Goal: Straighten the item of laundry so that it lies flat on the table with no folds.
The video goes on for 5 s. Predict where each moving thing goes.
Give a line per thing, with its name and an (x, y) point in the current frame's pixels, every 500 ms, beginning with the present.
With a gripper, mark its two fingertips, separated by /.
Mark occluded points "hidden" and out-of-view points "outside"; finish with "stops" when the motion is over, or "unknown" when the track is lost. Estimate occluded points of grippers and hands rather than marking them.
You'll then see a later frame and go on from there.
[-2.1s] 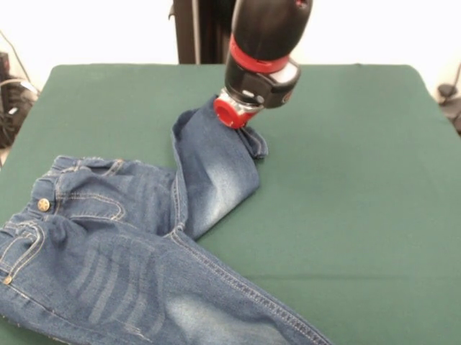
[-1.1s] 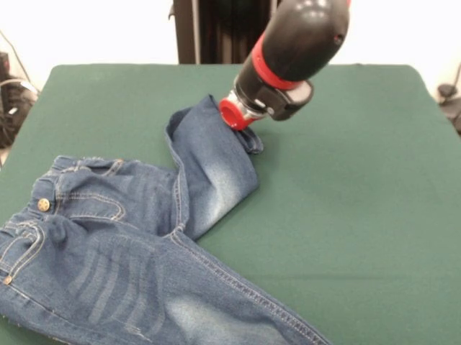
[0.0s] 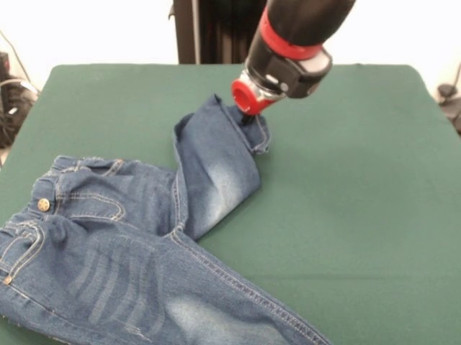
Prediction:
blue denim jeans: (150, 245) (152, 245) (153, 245) (155, 244) (158, 244) (161, 242) (167, 239) (174, 234) (178, 231) (180, 228) (180, 225)
gripper: (245, 120)/(245, 120) (256, 119)/(256, 119) (267, 116)/(267, 116) (281, 113)/(281, 113) (305, 107)/(305, 107) (321, 96)/(321, 96) (338, 78)/(338, 78) (360, 59)/(360, 59) (367, 50)/(367, 50) (368, 40)/(368, 40) (358, 33)/(358, 33)

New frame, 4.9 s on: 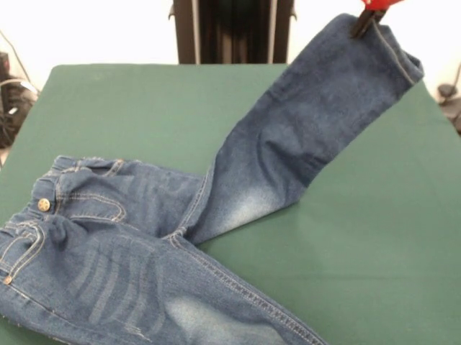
blue denim jeans: (180, 226) (181, 221) (183, 225) (182, 234) (181, 242) (179, 248) (176, 252) (174, 255) (174, 256) stops
gripper: (358, 33)/(358, 33) (362, 16)/(362, 16) (368, 28)/(368, 28) (375, 74)/(375, 74) (385, 111)/(385, 111) (378, 130)/(378, 130) (354, 159)/(354, 159) (347, 194)/(347, 194) (357, 207)/(357, 207) (370, 222)/(370, 222) (384, 232)/(384, 232)

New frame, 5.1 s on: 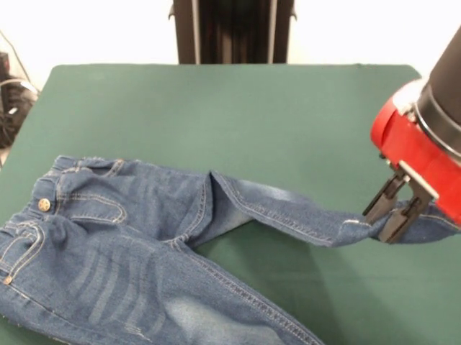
blue denim jeans: (173, 259) (175, 260) (177, 260) (181, 260) (187, 261) (192, 262) (195, 262) stops
gripper: (382, 235)/(382, 235) (371, 250)/(371, 250) (377, 254)/(377, 254) (415, 259)/(415, 259) (455, 278)/(455, 278) outside outside outside outside outside outside

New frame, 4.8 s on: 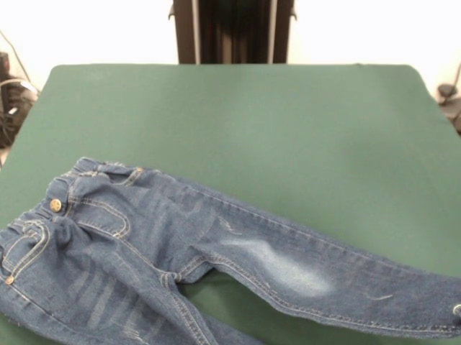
gripper: outside outside outside outside outside outside outside/(456, 304) outside/(393, 306) (288, 294)/(253, 259) (175, 211)/(174, 181) (222, 183)/(228, 157)

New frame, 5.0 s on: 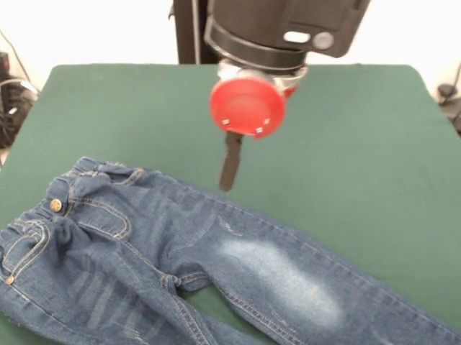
gripper: (228, 181)/(235, 155) (266, 170)/(272, 146) (261, 172)/(268, 149) (227, 183)/(236, 161) (184, 177)/(196, 155) (162, 181)/(174, 161) (144, 184)/(158, 164) (122, 178)/(137, 159) (107, 174)/(123, 156) (111, 191)/(124, 173) (109, 194)/(120, 176)

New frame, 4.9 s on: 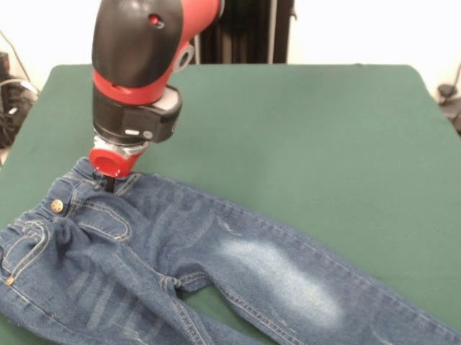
blue denim jeans: (190, 270) (190, 270) (190, 270) (190, 270) (192, 266) (196, 259) (202, 249) (203, 243) (201, 236) (193, 226) (185, 218)
gripper: (109, 194)/(120, 176) (114, 186)/(114, 186) (114, 186)/(114, 186) (115, 185)/(115, 185) (117, 179)/(117, 179) (128, 146)/(128, 146) (134, 122)/(134, 122) (135, 120)/(135, 120) (128, 110)/(128, 110) (107, 89)/(107, 89) (98, 79)/(98, 79)

